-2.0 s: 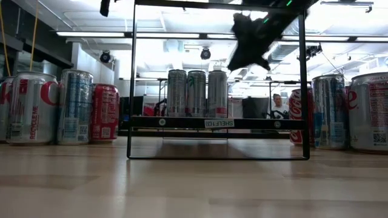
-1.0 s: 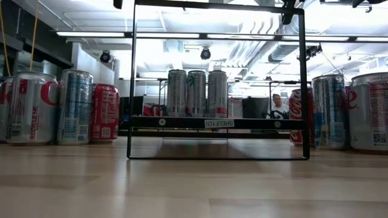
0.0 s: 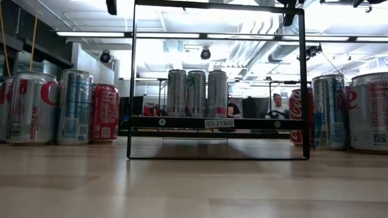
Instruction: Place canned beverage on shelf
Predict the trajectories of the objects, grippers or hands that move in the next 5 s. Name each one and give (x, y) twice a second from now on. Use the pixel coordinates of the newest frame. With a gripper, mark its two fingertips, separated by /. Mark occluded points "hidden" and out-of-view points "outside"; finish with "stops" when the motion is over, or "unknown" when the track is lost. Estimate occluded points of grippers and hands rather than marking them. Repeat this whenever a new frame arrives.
red Coca-Cola can: (104, 113) (104, 113) (104, 113) (104, 113) (104, 113) (104, 113) (104, 113) (120, 90) (143, 78) (165, 83) (174, 90)
robot's left gripper: outside outside outside (111, 47)/(123, 37) (105, 80)/(117, 79) (100, 94)/(111, 96) (96, 105)/(106, 107) (112, 93)/(119, 92) (144, 51)/(150, 45) (163, 74)/(167, 71) (169, 88)/(171, 86)
robot's right gripper: outside outside outside outside (257, 6)/(257, 6) (258, 12)/(258, 12) stops

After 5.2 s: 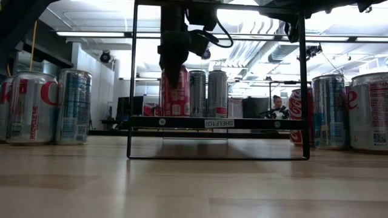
robot's left gripper: (170, 88)/(172, 86) (173, 88)/(176, 86) (174, 88)/(177, 86) (175, 88)/(177, 86) (174, 88)/(178, 85) (183, 47)/(190, 36) (178, 20)/outside (150, 25)/outside (155, 5)/outside (155, 1)/outside outside
robot's right gripper: (258, 13)/(258, 13) (258, 14)/(258, 14) (258, 13)/(258, 14) (258, 13)/(258, 13) (258, 13)/(258, 13) (258, 12)/(258, 12) (257, 11)/(257, 11) (248, 3)/(248, 3) (200, 36)/(200, 36) (190, 86)/(190, 86) (186, 92)/(186, 92)

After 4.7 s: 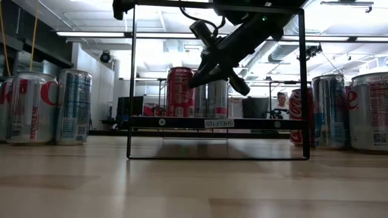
robot's right gripper: (190, 86)/(190, 86) (180, 95)/(180, 95) (183, 96)/(183, 96) (179, 91)/(179, 91) (195, 101)/(195, 101) (186, 100)/(186, 100) (184, 96)/(184, 96) (223, 62)/(223, 62) (275, 18)/(275, 18) (275, 8)/(275, 8) (275, 21)/(279, 35)

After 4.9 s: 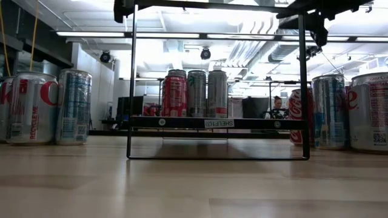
robot's right gripper: (276, 19)/(277, 28) (280, 50)/(302, 64) (301, 95)/(331, 95) (303, 112)/(332, 108) (305, 110)/(326, 107) (260, 53)/(276, 61) (218, 70)/(233, 74) (210, 90)/(225, 90) (200, 87)/(220, 91) (217, 57)/(232, 61) (245, 83)/(249, 86)

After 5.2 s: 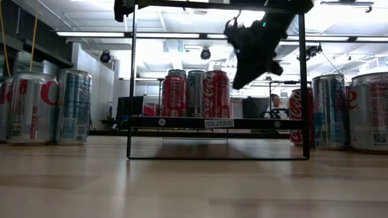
red Coca-Cola can: (216, 97) (216, 97) (212, 97) (207, 98) (205, 98) (204, 98) (203, 99) (202, 99) (200, 99) (197, 99) (196, 99)
robot's left gripper: (155, 1)/outside (155, 1)/outside (155, 1)/outside (155, 1)/outside (155, 1)/outside outside outside outside outside (150, 18)/outside (149, 19)/outside
robot's right gripper: (235, 90)/(236, 91) (235, 102)/(235, 102) (219, 94)/(219, 94) (208, 83)/(208, 83) (219, 100)/(219, 100) (208, 103)/(208, 103) (210, 101)/(210, 101) (217, 95)/(217, 95) (214, 89)/(214, 89) (257, 67)/(257, 67) (277, 40)/(277, 40)

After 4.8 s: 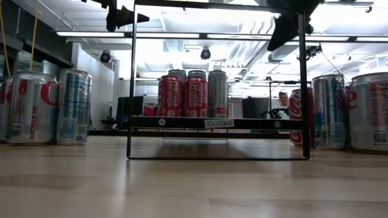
red Coca-Cola can: (303, 117) (303, 117) (303, 117) (303, 117) (303, 117) (303, 117) (303, 117) (303, 117) (303, 117) (289, 106) (267, 87)
robot's left gripper: (150, 19)/outside (149, 19)/outside (98, 59)/(119, 48) (62, 85)/(89, 83) (96, 81)/(117, 73) (152, 3)/outside (141, 3)/outside (140, 1)/outside stops
robot's right gripper: (269, 51)/(269, 51) (283, 34)/(283, 34) (273, 37)/(273, 37) (270, 46)/(270, 46) (268, 47)/(268, 47) (264, 15)/(264, 15) outside/(269, 21) (291, 54)/(309, 62) (293, 89)/(311, 89) (296, 111)/(310, 106) (298, 102)/(308, 99)

